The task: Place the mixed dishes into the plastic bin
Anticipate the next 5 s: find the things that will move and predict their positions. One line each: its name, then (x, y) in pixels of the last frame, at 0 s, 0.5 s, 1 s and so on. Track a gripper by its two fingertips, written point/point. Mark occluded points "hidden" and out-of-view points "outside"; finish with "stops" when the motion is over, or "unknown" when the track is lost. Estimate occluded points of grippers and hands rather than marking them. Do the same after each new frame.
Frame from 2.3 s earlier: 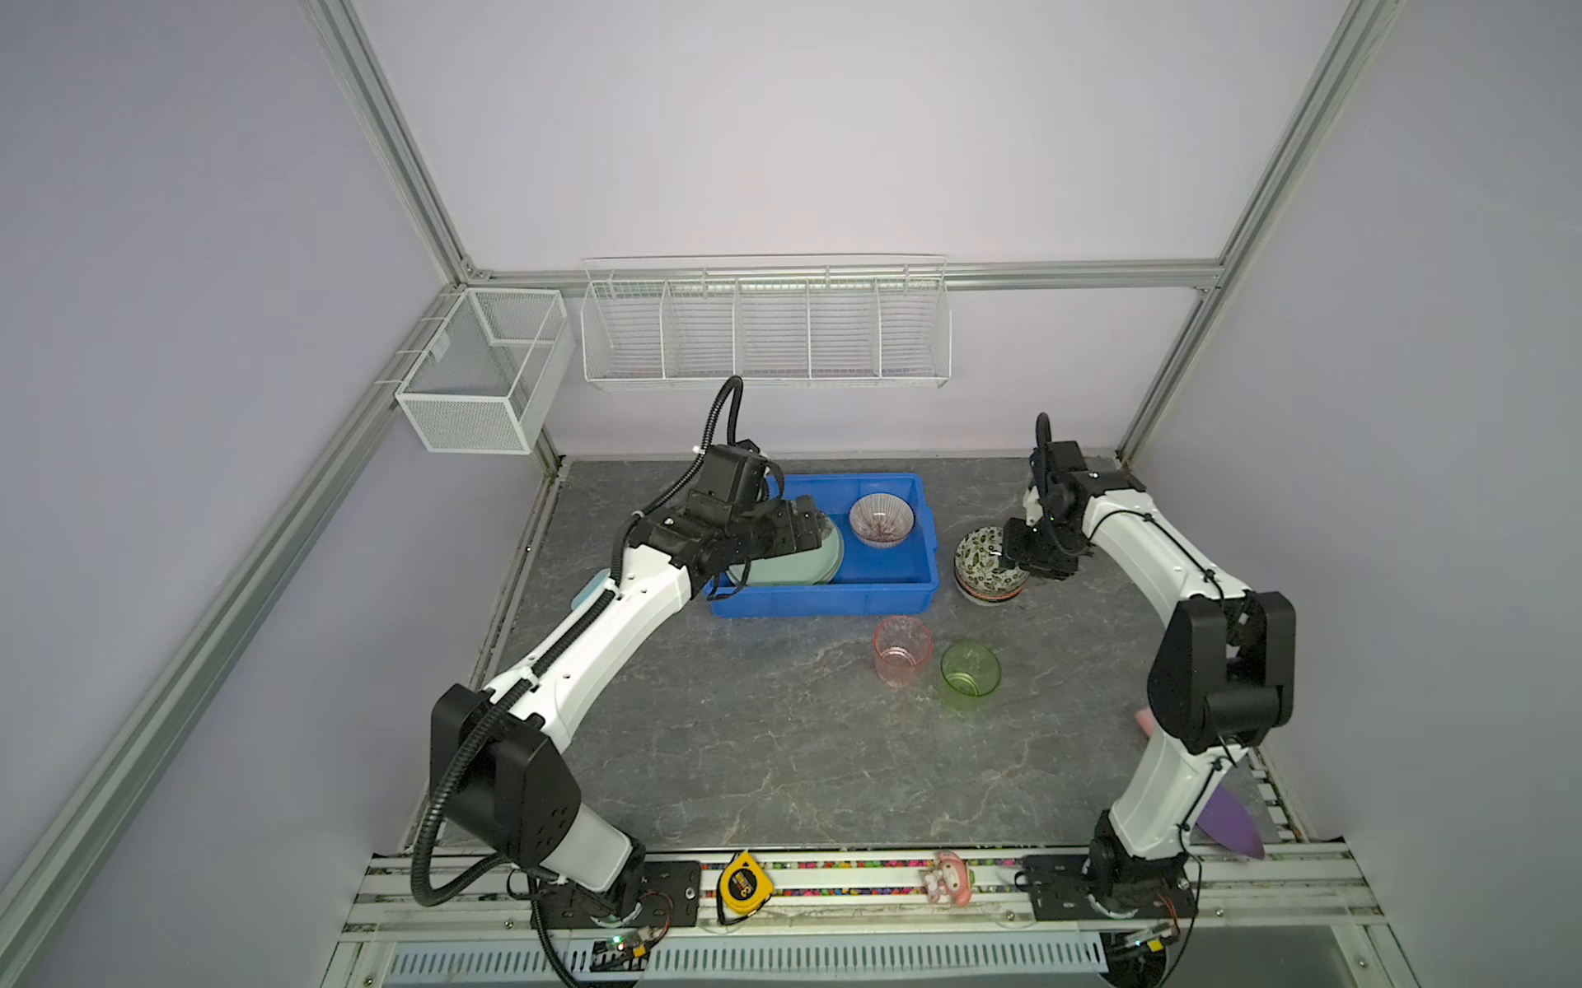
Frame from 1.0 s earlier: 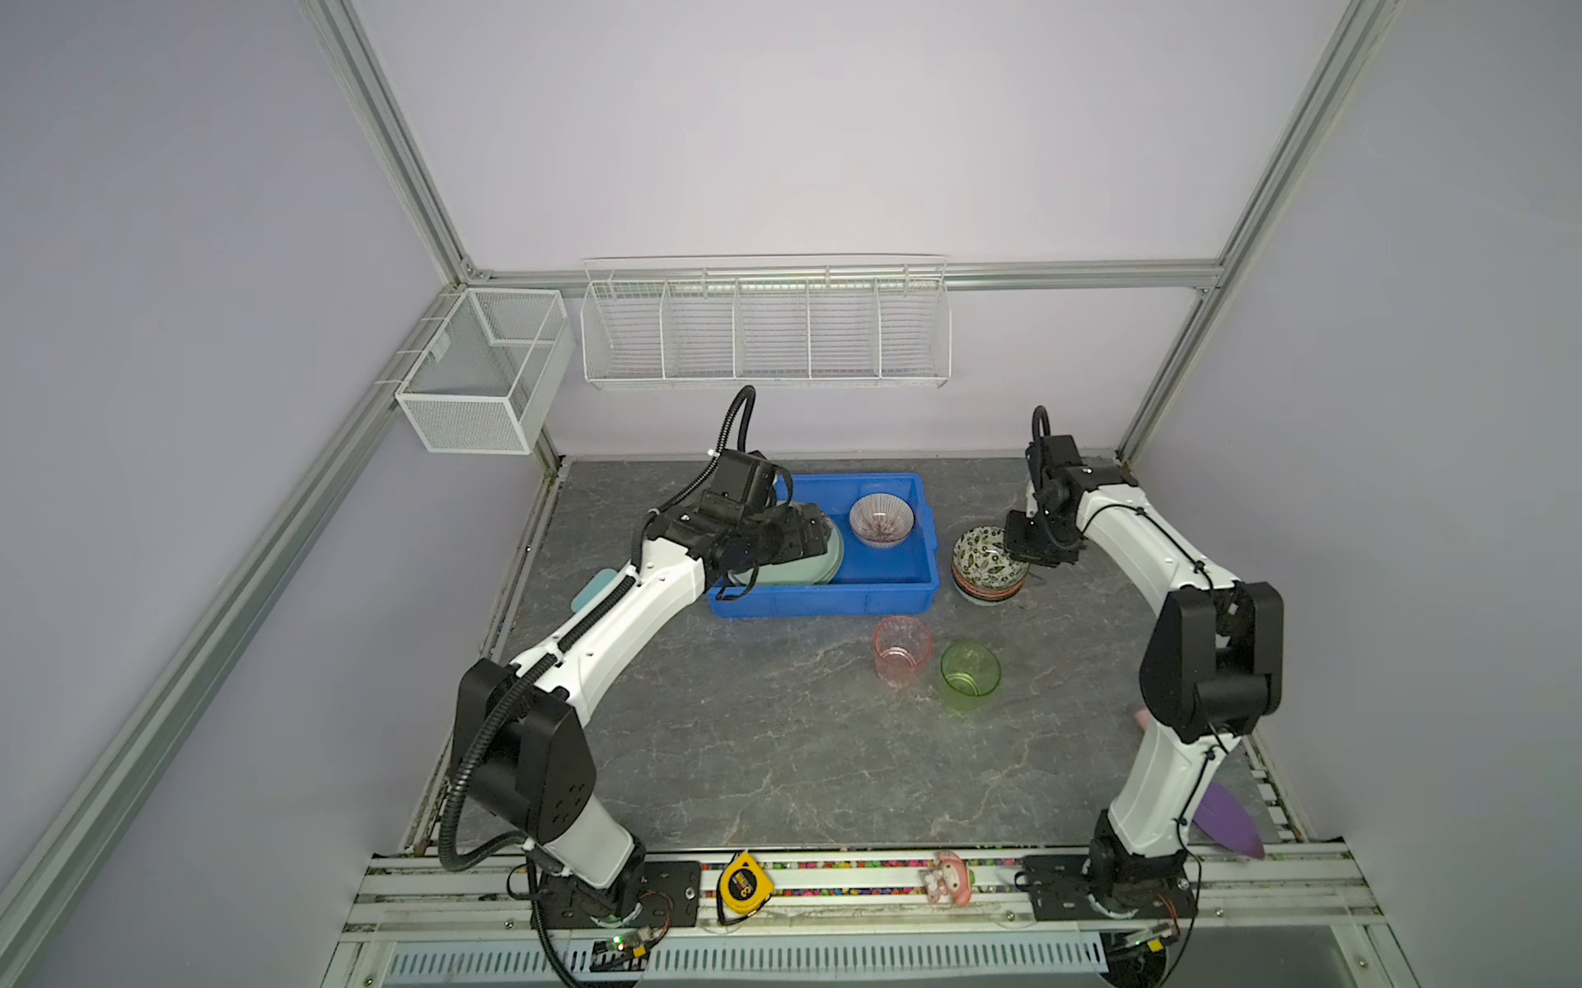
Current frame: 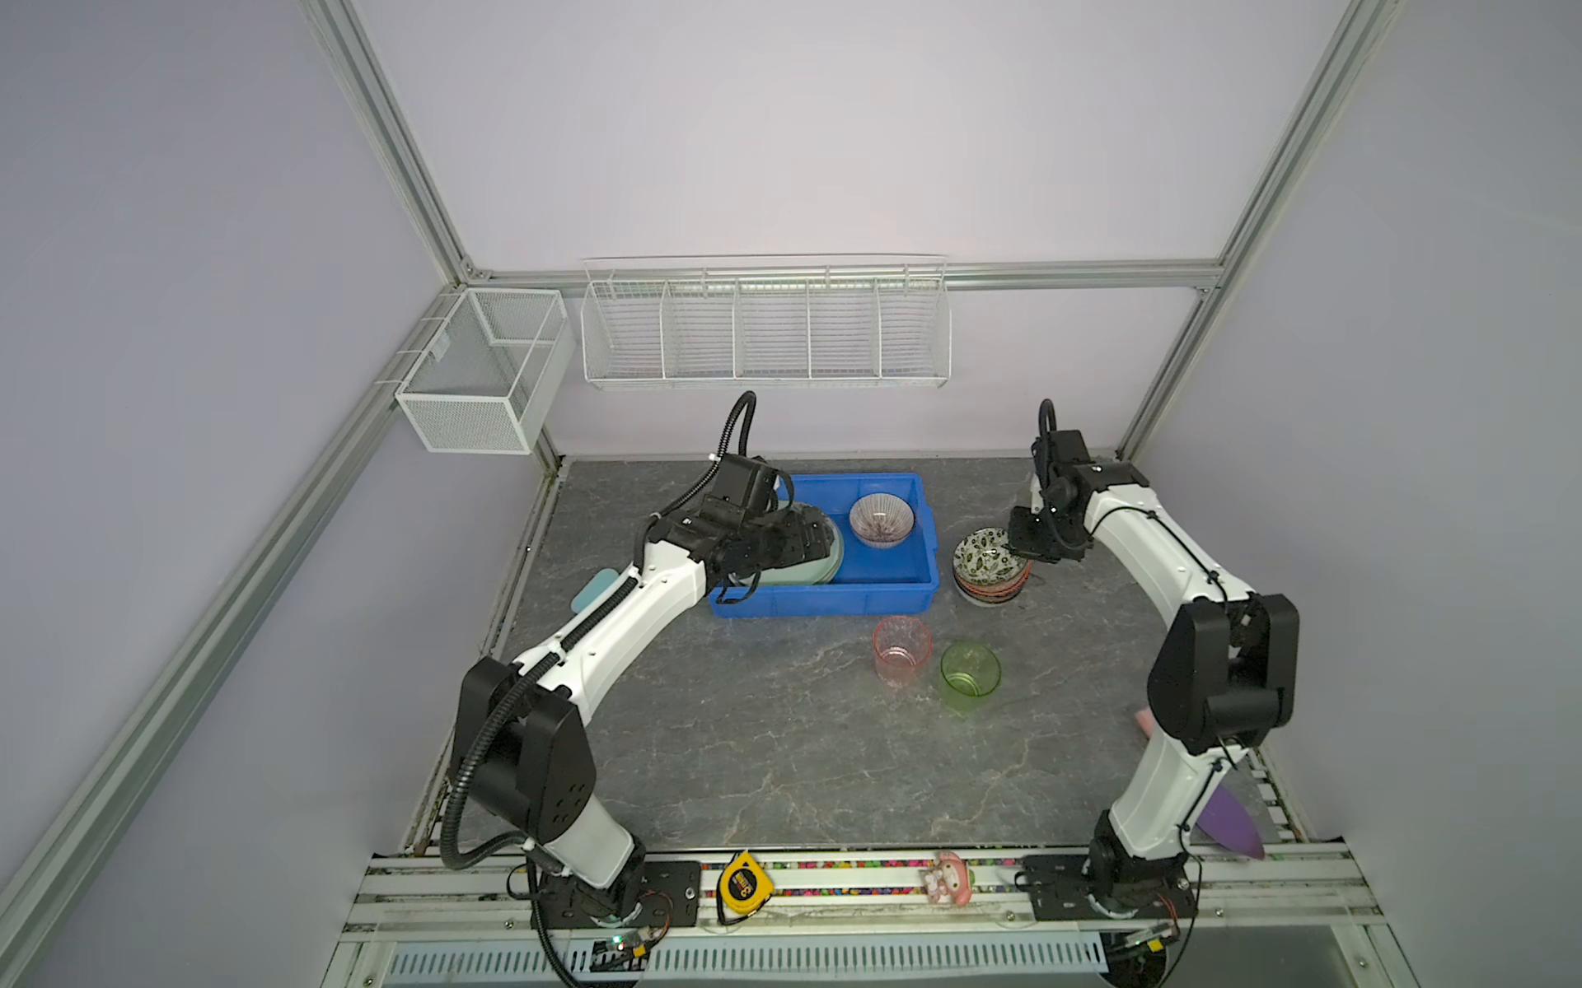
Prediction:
black-and-white leaf-patterned bowl: (989, 558) (989, 558) (989, 558) (989, 558) (989, 558) (989, 558) (984, 556) (984, 550) (986, 540) (986, 532) (960, 534)
robot's left gripper: (773, 553)/(830, 537) (776, 553)/(832, 537) (787, 551)/(841, 535) (790, 550)/(843, 535) (791, 554)/(845, 538) (791, 554)/(845, 538) (791, 554)/(845, 538) (791, 554)/(845, 539) (802, 557)/(854, 544) (842, 541)/(895, 534) (862, 541)/(915, 532)
robot's right gripper: (1025, 553)/(1029, 553) (1021, 551)/(1035, 553) (1017, 555)/(1033, 558) (1018, 555)/(1030, 557) (1014, 547)/(1030, 548) (1018, 551)/(1029, 552) (1020, 550)/(1025, 551) (1022, 546)/(1026, 546) (1025, 537)/(1029, 538) (1027, 529)/(1031, 530) (996, 533)/(999, 533)

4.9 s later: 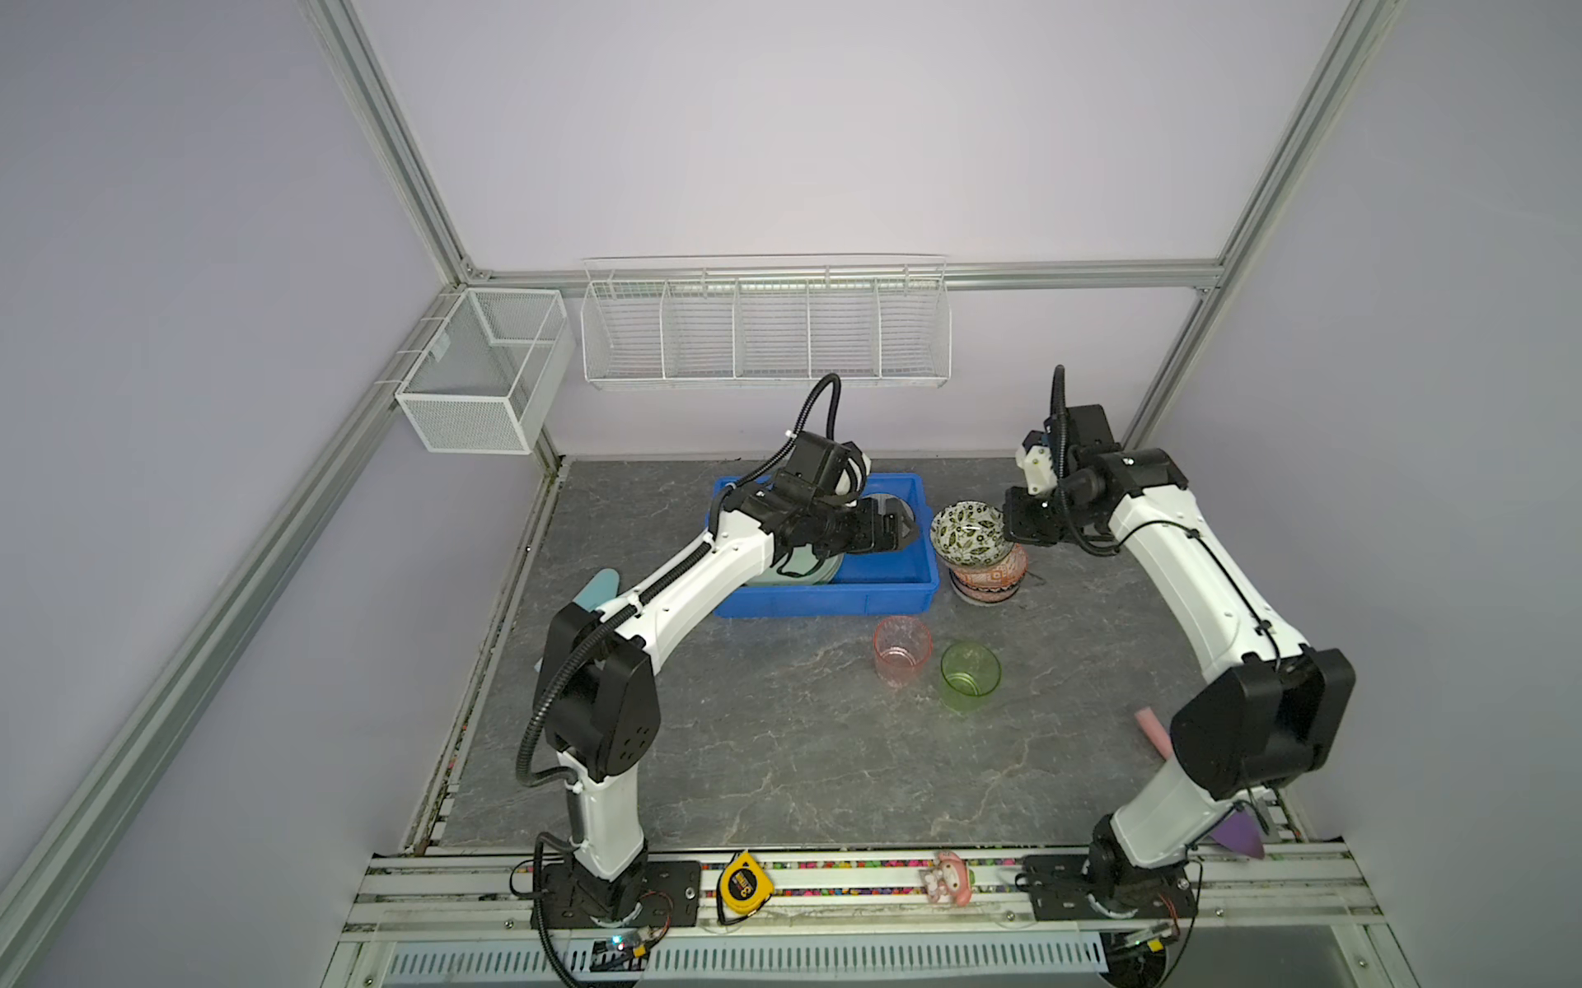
black-and-white leaf-patterned bowl: (972, 534) (927, 534) (901, 534) (893, 536) (886, 532) (873, 520) (877, 507) (882, 495) (882, 500) stops
robot's left gripper: (862, 541)/(916, 534) (855, 544)/(901, 534) (846, 545)/(875, 539) (855, 543)/(862, 542) (849, 543)/(852, 542) (835, 528)/(838, 527) (849, 511)/(851, 510) (858, 503)/(860, 502) (855, 517)/(857, 516) stops
robot's right gripper: (1006, 531)/(1010, 532) (959, 526)/(962, 527) (933, 523)/(936, 523) (925, 527)/(928, 526) (916, 524)/(929, 523) (961, 510)/(1000, 516) (977, 527)/(1030, 537) (993, 533)/(1044, 547) stops

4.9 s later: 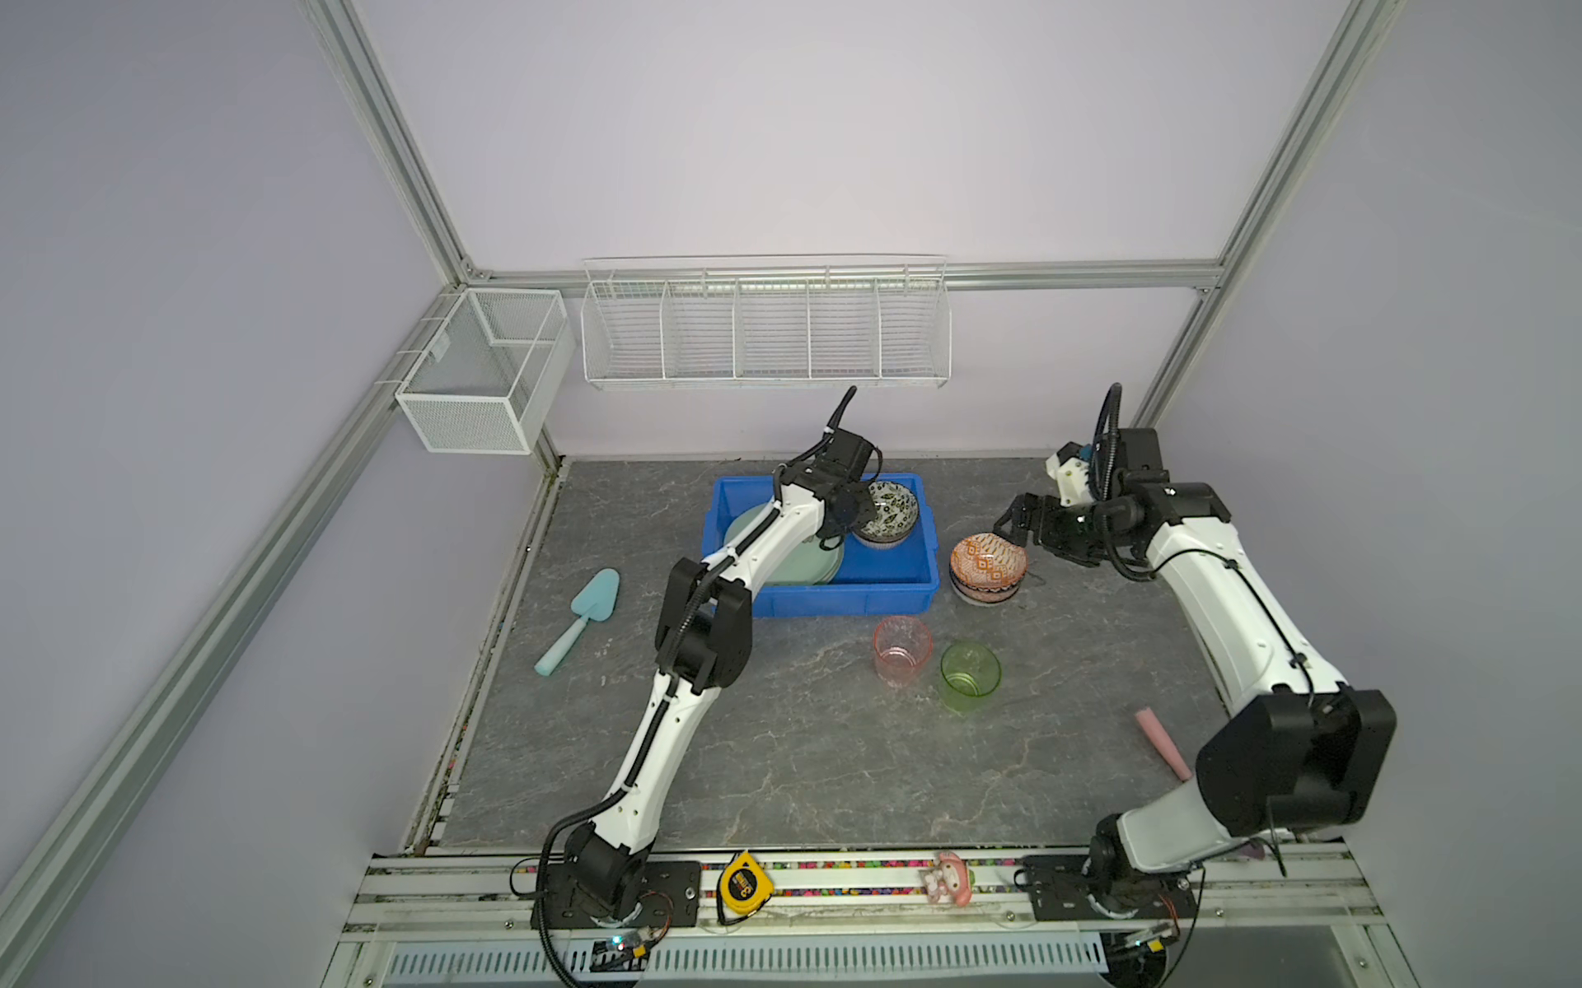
orange patterned bowl: (989, 566) (989, 566) (989, 566) (989, 566) (989, 566) (989, 566) (989, 566) (986, 563) (986, 557) (990, 545) (993, 531)
robot's left gripper: (858, 520)/(862, 519) (854, 517)/(868, 513) (849, 519)/(879, 510) (842, 504)/(892, 491) (790, 492)/(846, 479) (750, 509)/(803, 493) (760, 518)/(812, 502) (763, 518)/(815, 503) (765, 519)/(816, 503) (773, 526)/(826, 508) (856, 533)/(912, 520)
robot's right gripper: (996, 530)/(1044, 545) (998, 529)/(1046, 545) (999, 529)/(1048, 545) (1007, 541)/(1062, 558) (1006, 547)/(1052, 557) (1002, 554)/(1032, 559) (1006, 558)/(1025, 561) (1008, 560)/(1024, 563) (1016, 560)/(1022, 561) (1025, 544)/(1030, 545) (1030, 533)/(1035, 534)

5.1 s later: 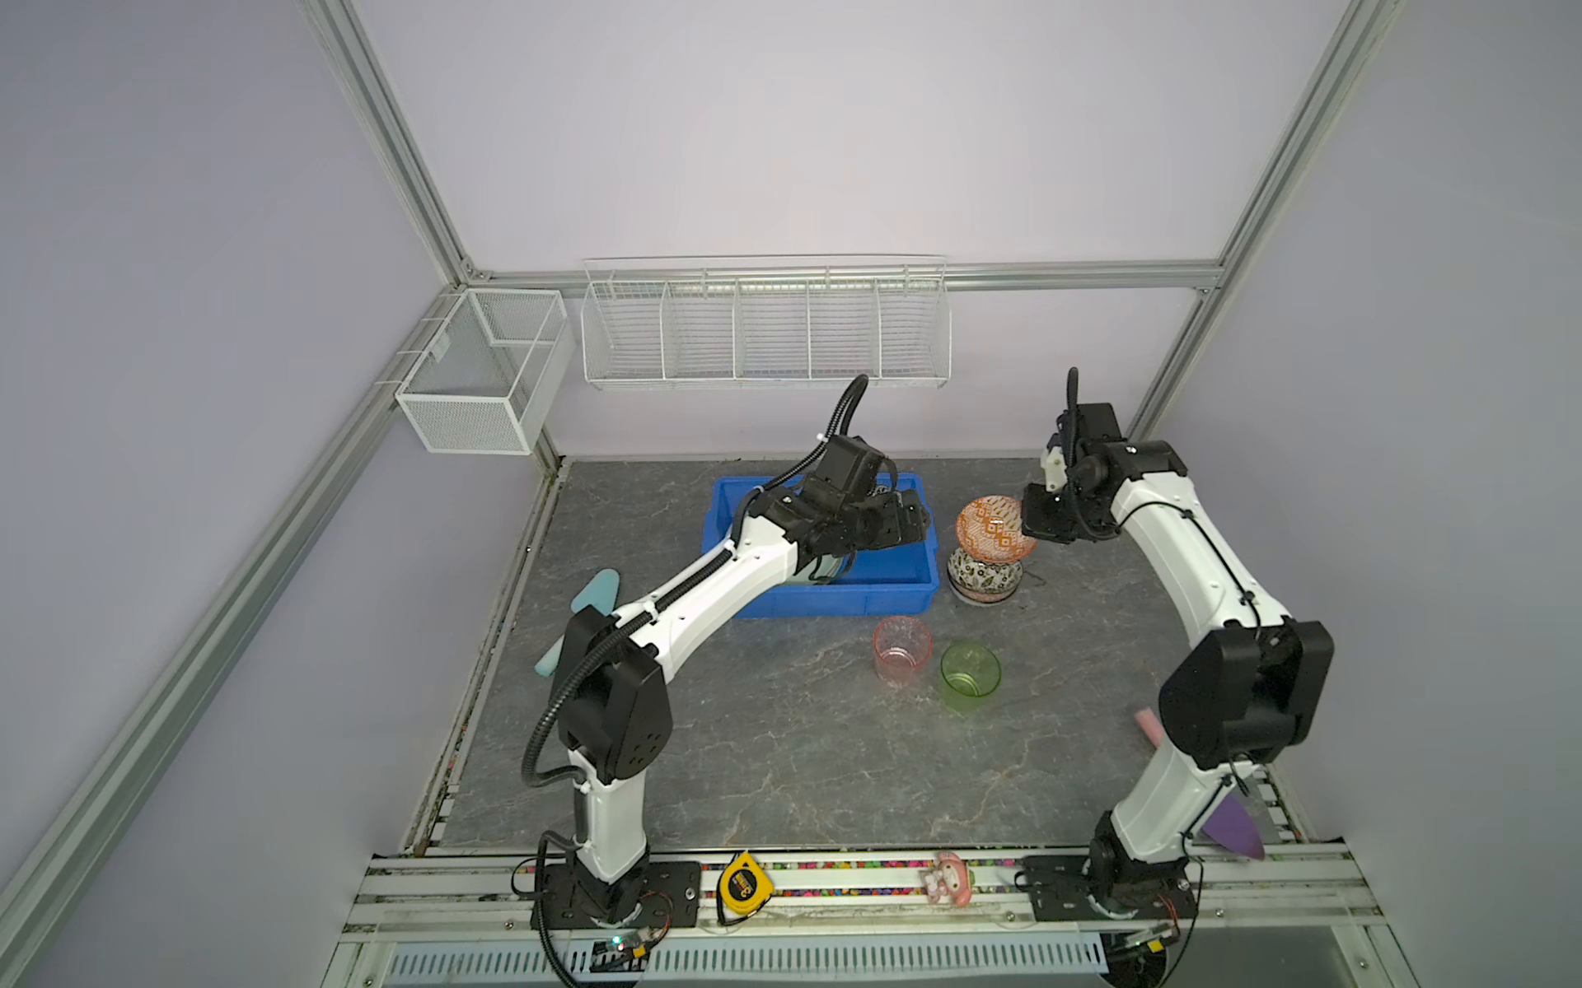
orange patterned bowl: (994, 529) (964, 526) (955, 526) (950, 526) (948, 526) (938, 529) (929, 530) (911, 518) (887, 504) stops
robot's left gripper: (871, 532)/(927, 520) (895, 531)/(947, 522) (893, 533)/(928, 529) (900, 533)/(919, 530) (904, 532)/(916, 531) (903, 532)/(905, 532) (893, 533)/(896, 533) (874, 523)/(877, 522) (854, 510)/(857, 509) stops
robot's right gripper: (1030, 531)/(1035, 531) (996, 528)/(1001, 528) (982, 526)/(987, 527) (981, 526)/(985, 527) (979, 527)/(983, 527) (970, 526)/(976, 527) (961, 512)/(977, 515) (994, 497)/(1016, 504) (998, 501)/(1028, 512) (1007, 504)/(1037, 516) (1009, 506)/(1040, 519)

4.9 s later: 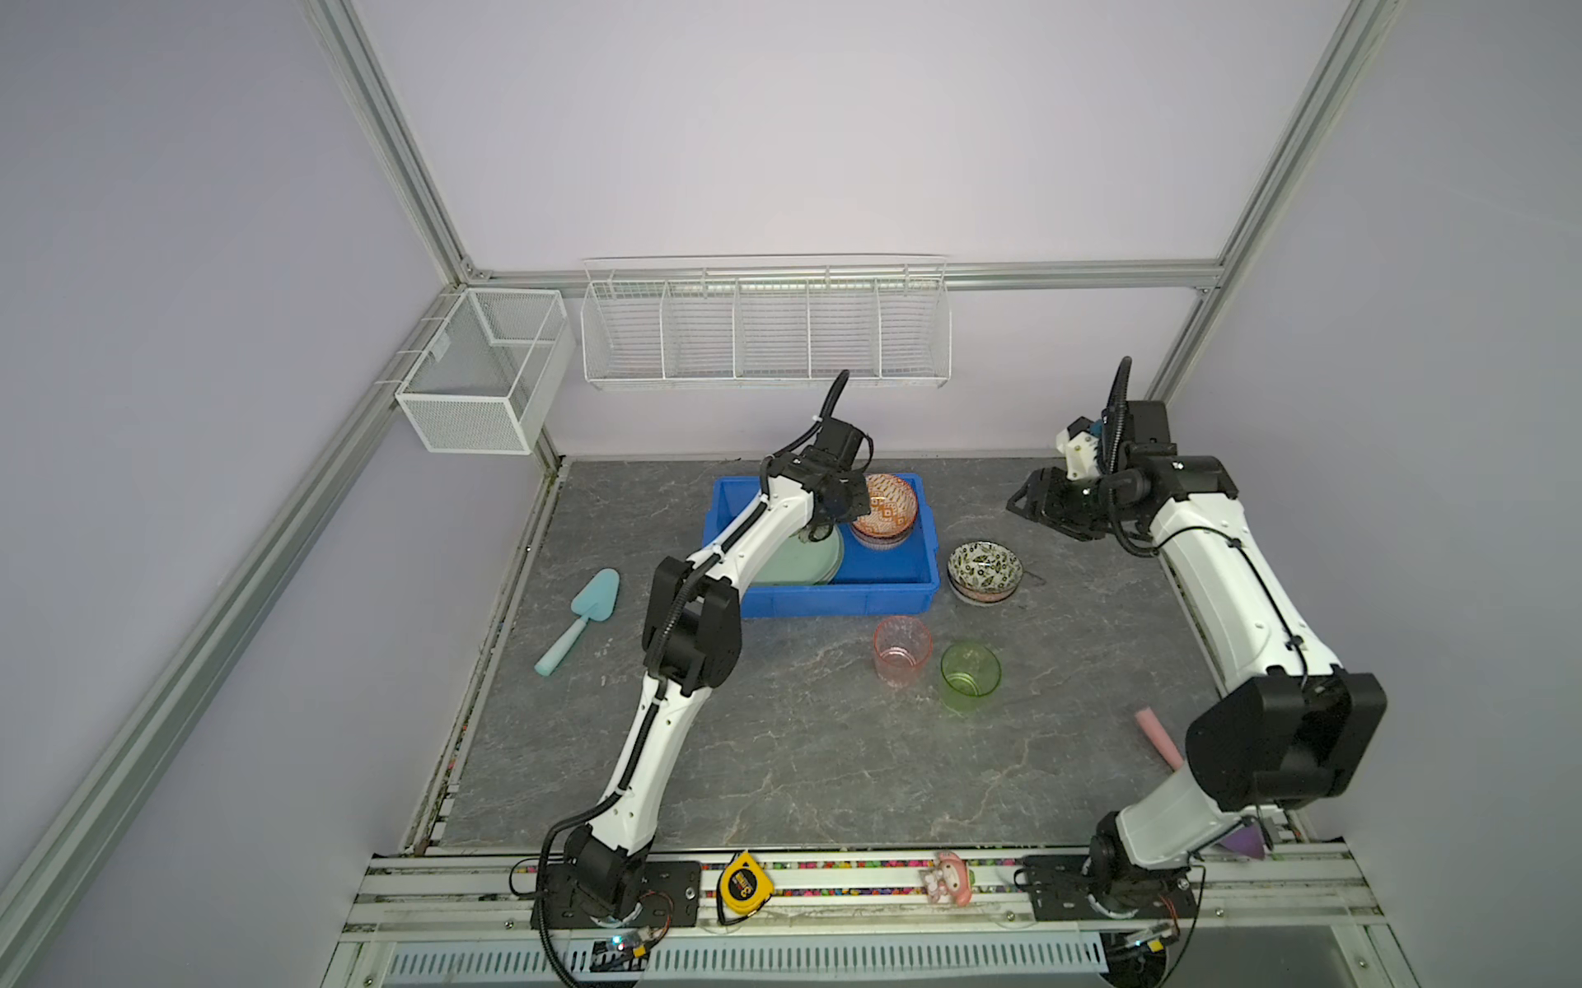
robot's left gripper: (853, 509)/(855, 509) (851, 501)/(864, 498) (837, 502)/(878, 494) (806, 472)/(865, 459) (760, 521)/(821, 506) (754, 520)/(816, 505) (755, 522)/(816, 507) (758, 526)/(819, 511) (760, 529)/(821, 514) (786, 529)/(846, 520) (834, 516)/(894, 514)
robot's right gripper: (1009, 505)/(1040, 518) (1007, 510)/(1037, 523) (1007, 525)/(1040, 538) (1001, 560)/(1044, 574) (996, 580)/(1025, 590) (1005, 579)/(1020, 583) (1007, 576)/(1019, 579) (1011, 571)/(1014, 572) (1017, 555)/(1021, 556) stops

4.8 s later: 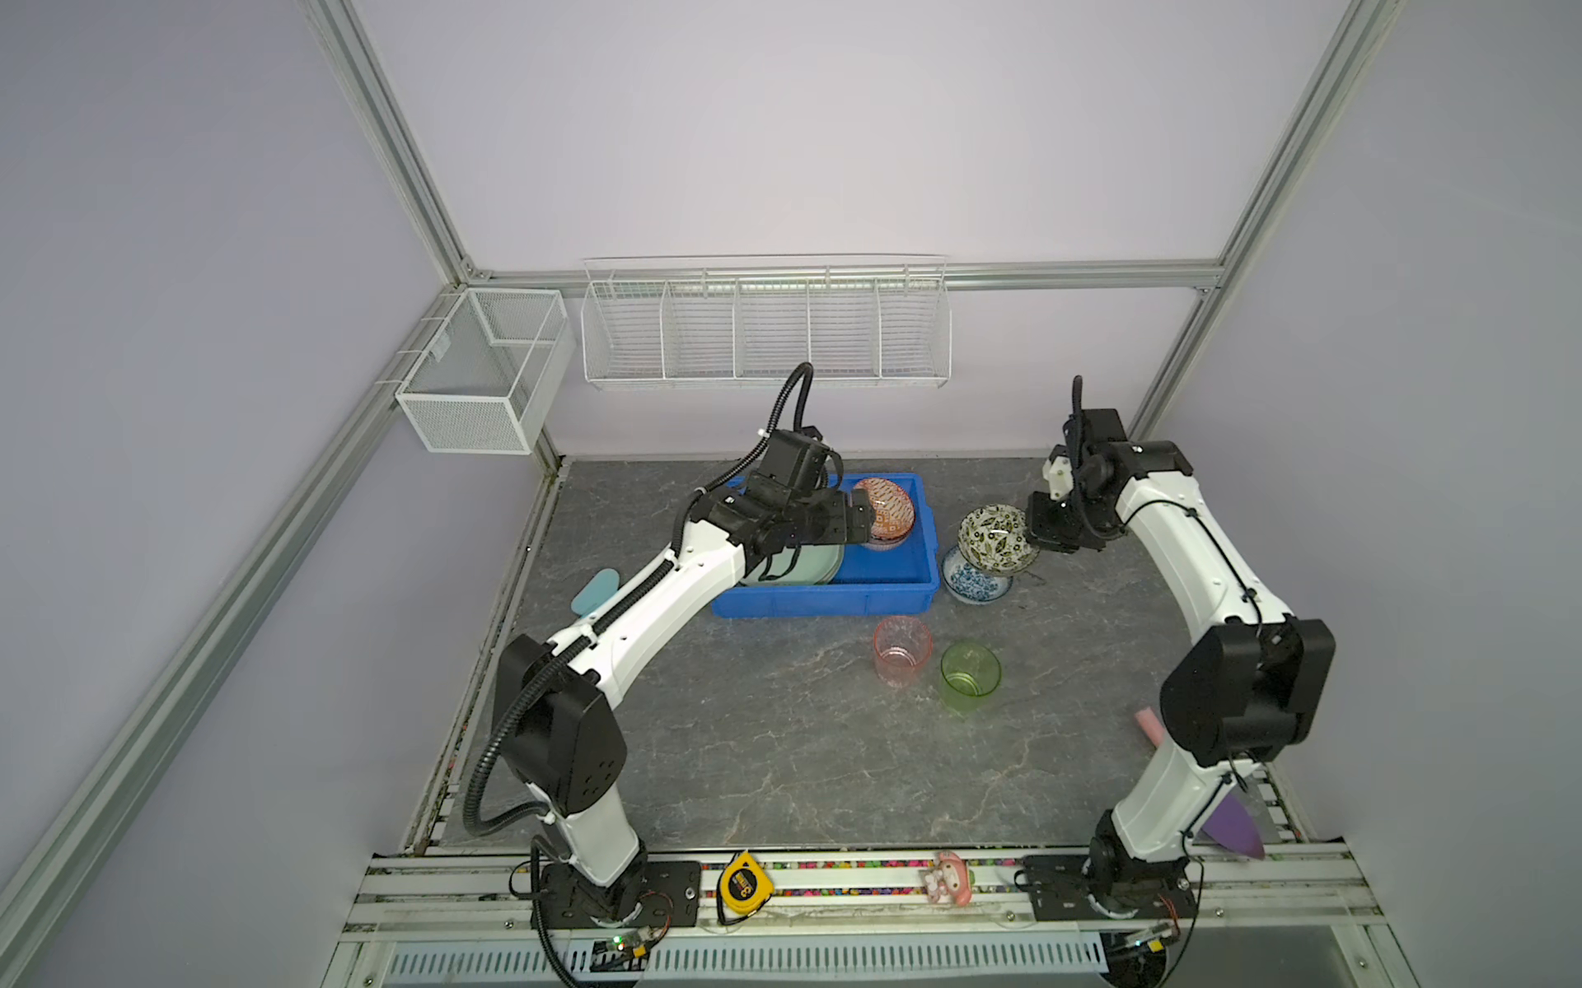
black-and-white leaf-patterned bowl: (996, 538) (974, 539) (949, 534) (938, 534) (931, 535) (925, 536) (910, 520) (894, 502) stops
robot's left gripper: (810, 519)/(871, 515) (855, 519)/(913, 518) (871, 530)/(918, 528) (885, 533)/(911, 533) (897, 534)/(905, 533) (893, 538)/(897, 537) (874, 514)/(878, 514) (854, 498)/(857, 497) stops
robot's right gripper: (1033, 544)/(1036, 545) (1008, 549)/(1012, 549) (980, 535)/(984, 536) (969, 532)/(973, 533) (965, 533)/(969, 533) (957, 531)/(965, 532) (991, 506)/(1021, 515) (1005, 523)/(1056, 543) (1012, 524)/(1062, 545) (1006, 532)/(1053, 553) (988, 572)/(1037, 591)

